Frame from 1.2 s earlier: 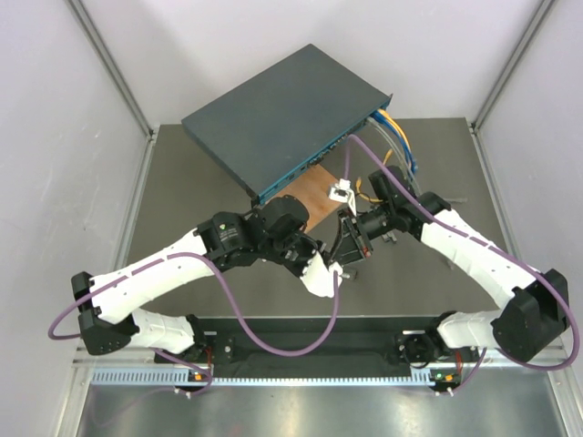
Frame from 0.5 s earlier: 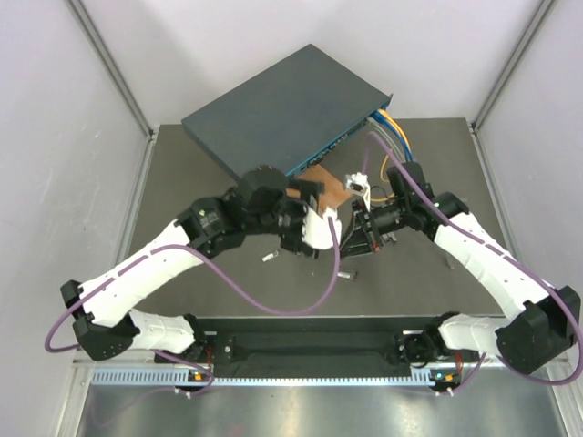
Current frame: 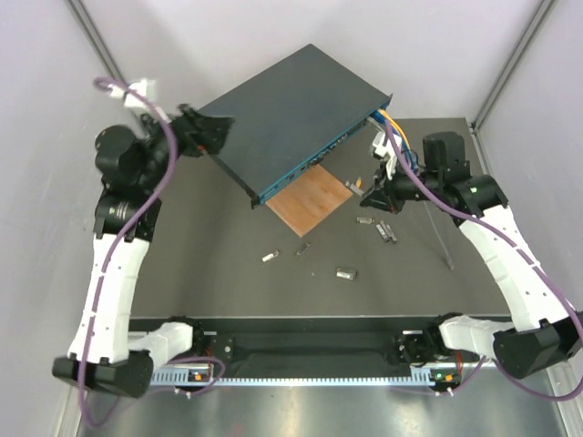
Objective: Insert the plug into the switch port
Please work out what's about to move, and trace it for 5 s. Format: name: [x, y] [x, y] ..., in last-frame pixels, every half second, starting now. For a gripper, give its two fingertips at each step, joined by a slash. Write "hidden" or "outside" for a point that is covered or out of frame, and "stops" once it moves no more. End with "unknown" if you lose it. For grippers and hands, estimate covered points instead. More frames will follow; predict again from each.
small silver transceiver plug: [354, 188] [360, 166] [357, 158] [349, 151] [346, 150] [345, 148] [343, 147] stops
robot's left gripper: [204, 117]/[232, 117] [197, 166]/[203, 149] [220, 166]/[222, 150] [222, 160]/[222, 151] stops
robot's right gripper: [363, 200]/[363, 199] [370, 177]/[371, 176] [367, 168]/[367, 167] [358, 163]/[359, 162] [354, 159]/[355, 158] [351, 160]/[352, 159] [347, 156]/[348, 155] [343, 152]/[344, 151] [337, 154]/[347, 145] [351, 163]/[360, 155] [349, 154]/[353, 150]

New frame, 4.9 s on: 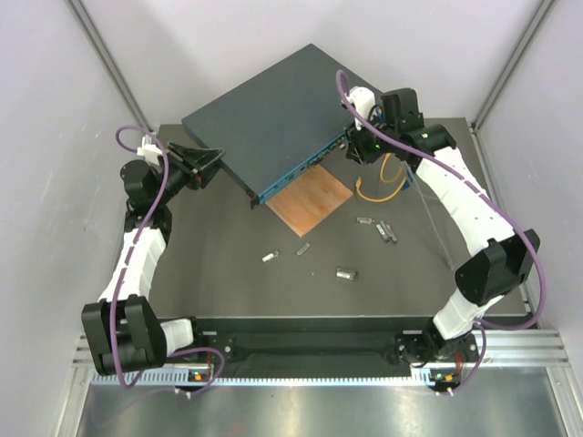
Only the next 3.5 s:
robot's left gripper: [222, 160]/[223, 151] [222, 160]/[223, 151] [222, 160]/[223, 151] [222, 160]/[223, 151] [222, 160]/[224, 150] [219, 161]/[222, 149] [180, 186]/[196, 170] [155, 222]/[186, 219]
robot's right gripper: [349, 155]/[354, 151] [343, 147]/[346, 145] [340, 151]/[341, 150] [338, 150]/[338, 150] [337, 153]/[345, 148] [351, 164]/[376, 147] [398, 170]/[424, 161] [415, 212]/[442, 202]

